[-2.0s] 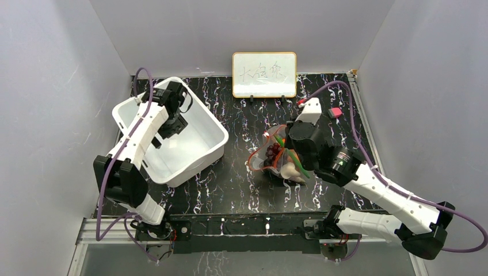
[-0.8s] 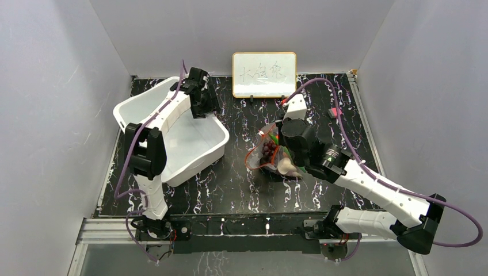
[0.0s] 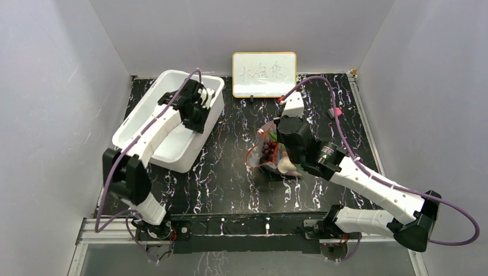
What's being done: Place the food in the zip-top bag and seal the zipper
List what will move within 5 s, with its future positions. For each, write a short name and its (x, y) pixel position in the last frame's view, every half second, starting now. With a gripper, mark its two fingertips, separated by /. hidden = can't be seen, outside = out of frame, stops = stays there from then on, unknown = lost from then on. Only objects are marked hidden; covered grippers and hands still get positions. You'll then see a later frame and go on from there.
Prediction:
white plastic bin: (170, 120) (180, 127) (178, 127) (168, 122) stops
clear zip-top bag of food with red zipper: (275, 151) (277, 150) (276, 149) (274, 147) (262, 156) (266, 170) (269, 176) (265, 177) stops
robot's left gripper: (200, 131)/(202, 132) (188, 155)/(189, 157) (187, 154)/(188, 156) (199, 137)/(200, 138) (205, 118)/(215, 122) (223, 134)/(227, 144) (235, 157)/(236, 168) (243, 162)/(243, 171) (242, 166)/(241, 176) (241, 167)/(240, 175) (242, 171)/(242, 171)
robot's right gripper: (282, 121)/(282, 121) (285, 119)/(285, 119) (286, 118)/(286, 118) (283, 117)/(283, 117) (274, 122)/(274, 122) (266, 133)/(266, 133) (264, 147)/(264, 147) (259, 149)/(259, 149) (257, 148)/(257, 148) stops

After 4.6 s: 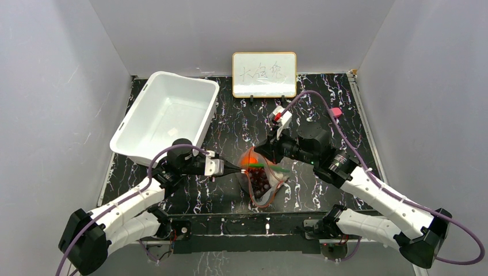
robot's left gripper: (242, 171)/(242, 171) (242, 166)/(242, 166) (240, 163)/(240, 163) (241, 162)/(241, 162) (241, 162)/(241, 162) (238, 162)/(238, 162) (242, 160)/(242, 172) (244, 165)/(244, 165) (241, 166)/(241, 166) (239, 165)/(239, 165) (242, 163)/(242, 173)
robot's right gripper: (255, 148)/(255, 148) (257, 146)/(263, 138) (251, 155)/(255, 144) (241, 167)/(242, 157) (240, 167)/(241, 162) (248, 163)/(248, 163) (245, 163)/(245, 163) (240, 163)/(240, 163) (244, 165)/(244, 164) (252, 165)/(252, 165) (245, 169)/(245, 169)

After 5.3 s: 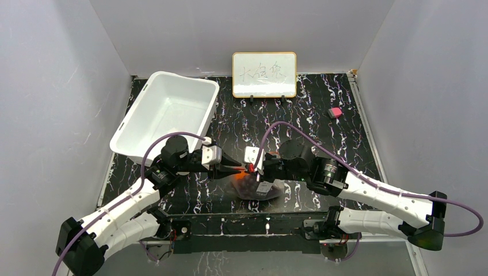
clear zip-top bag of food with red zipper: (258, 178) (251, 178) (246, 173) (248, 169) (255, 168) (250, 177) (248, 179) (256, 162) stops
robot's left gripper: (242, 167)/(242, 171) (237, 161)/(237, 161) (230, 149)/(230, 149) (223, 146)/(223, 146) (223, 146)/(223, 146) (221, 150)/(221, 150) (217, 133)/(232, 151) (206, 131)/(225, 144) (197, 134)/(219, 137) (195, 126)/(216, 129) (195, 131)/(215, 133)
robot's right gripper: (245, 169)/(245, 169) (246, 165)/(246, 165) (258, 163)/(259, 162) (276, 161)/(277, 160) (294, 162)/(294, 161) (285, 174)/(285, 173) (278, 153)/(278, 152) (289, 136)/(290, 136) (277, 138)/(298, 129) (276, 130)/(297, 128) (281, 131)/(301, 131)

